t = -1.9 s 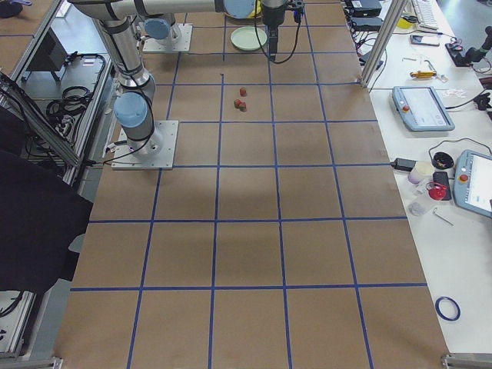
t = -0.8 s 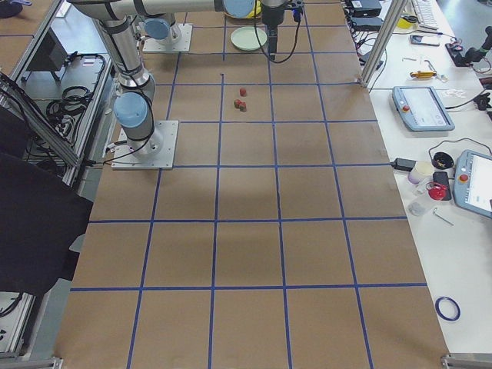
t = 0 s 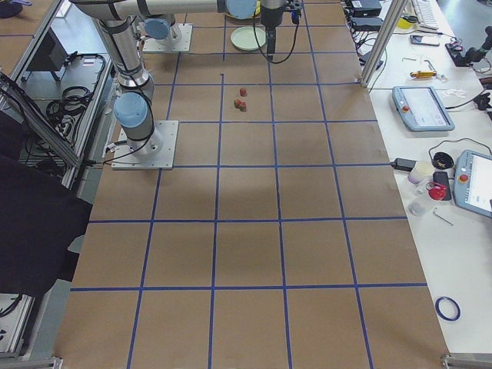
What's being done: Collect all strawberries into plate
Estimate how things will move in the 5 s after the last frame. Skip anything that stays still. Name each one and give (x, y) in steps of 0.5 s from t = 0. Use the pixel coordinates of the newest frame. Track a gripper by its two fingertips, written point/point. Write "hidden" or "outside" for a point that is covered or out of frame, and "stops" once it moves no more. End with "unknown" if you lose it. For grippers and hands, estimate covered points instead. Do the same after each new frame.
red strawberry: (243, 91) (243, 91) (243, 91) (243, 91) (243, 91) (243, 91) (244, 87) (248, 78) (251, 68) stops
robot's right gripper: (269, 45)/(270, 60) (261, 54)/(264, 68) (254, 74)/(258, 86) (241, 83)/(247, 95) (238, 84)/(244, 95) (240, 88)/(243, 94) (243, 88)/(245, 92) (247, 76)/(249, 80) (249, 67)/(250, 71) (250, 64)/(253, 72) (253, 74)/(259, 85)

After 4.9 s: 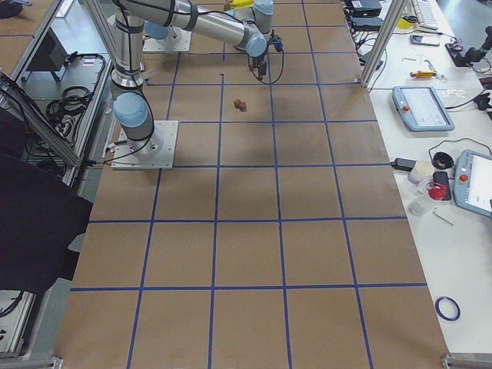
red strawberry: (243, 106) (243, 106) (242, 107) (242, 107) (244, 105) (246, 103) (251, 96) (258, 84) (258, 80) (258, 76) (258, 72)
robot's right gripper: (254, 67)/(259, 79) (250, 94)/(254, 105) (252, 99)/(249, 111) (248, 103)/(241, 114) (248, 103)/(243, 111) (247, 105)/(245, 108) (257, 96)/(255, 99) (261, 79)/(259, 83) (258, 71)/(257, 75) (257, 66)/(255, 77) (245, 76)/(244, 87)

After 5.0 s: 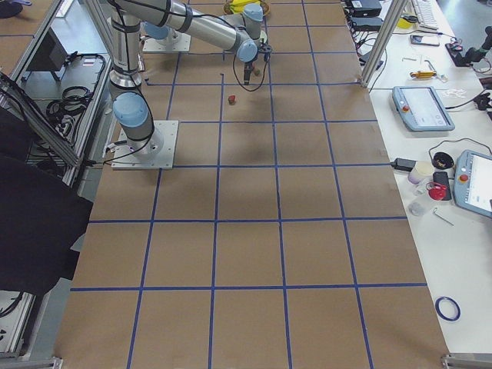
red strawberry: (231, 100) (231, 100) (231, 100) (232, 99) (236, 95) (240, 91) (244, 86) (247, 80) (250, 74) stops
robot's right gripper: (245, 76)/(244, 87) (234, 89)/(234, 99) (231, 92)/(231, 102) (231, 96)/(230, 104) (231, 98)/(231, 103) (239, 91)/(239, 95) (246, 77)/(246, 82) (245, 71)/(244, 76) (247, 68)/(245, 76) (257, 60)/(254, 73) (265, 54)/(264, 66)

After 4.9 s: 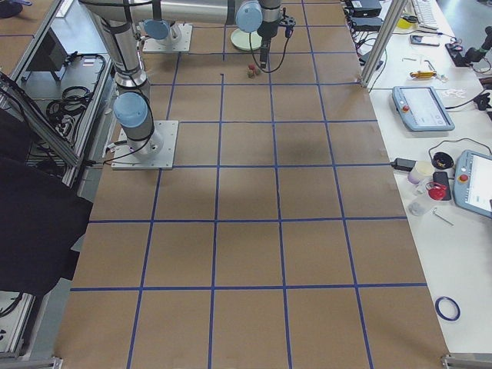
robot's left gripper: outside outside outside outside outside outside/(257, 2) (253, 23)/(255, 33) (250, 45)/(251, 55) (250, 55)/(250, 65) (249, 60)/(249, 68) (249, 64)/(249, 67)
robot's right gripper: (265, 54)/(263, 67) (270, 51)/(270, 63) (275, 42)/(275, 56) (271, 39)/(271, 54) (270, 42)/(270, 57) stops

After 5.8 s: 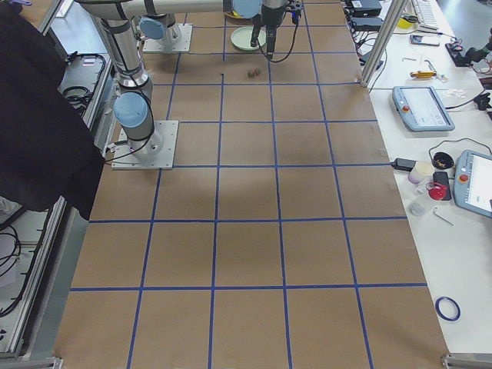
red strawberry: (258, 72) (258, 72) (258, 72) (258, 72) (258, 72) (258, 70) (259, 66) (260, 63) (259, 57) (257, 48) (254, 40)
robot's left gripper: (252, 43)/(251, 47) (247, 36)/(245, 40) (248, 34)/(246, 42) (258, 37)/(259, 48) (261, 55)/(263, 65) (258, 65)/(260, 74) (255, 70)/(257, 74) (258, 61)/(259, 65) (259, 43)/(259, 47) (251, 38)/(251, 41) (253, 34)/(252, 43)

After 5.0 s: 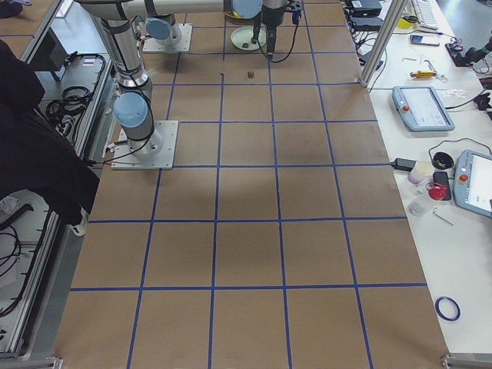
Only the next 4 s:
red strawberry: (251, 74) (251, 74) (251, 74) (251, 74) (251, 74) (252, 70) (251, 60) (246, 44) (241, 32)
robot's left gripper: (253, 34)/(252, 43) (259, 40)/(260, 52) (253, 58)/(256, 68) (248, 67)/(251, 77) (248, 72)/(250, 79) (250, 70)/(251, 75) (248, 54)/(249, 59) (241, 39)/(241, 43) (239, 31)/(238, 35)

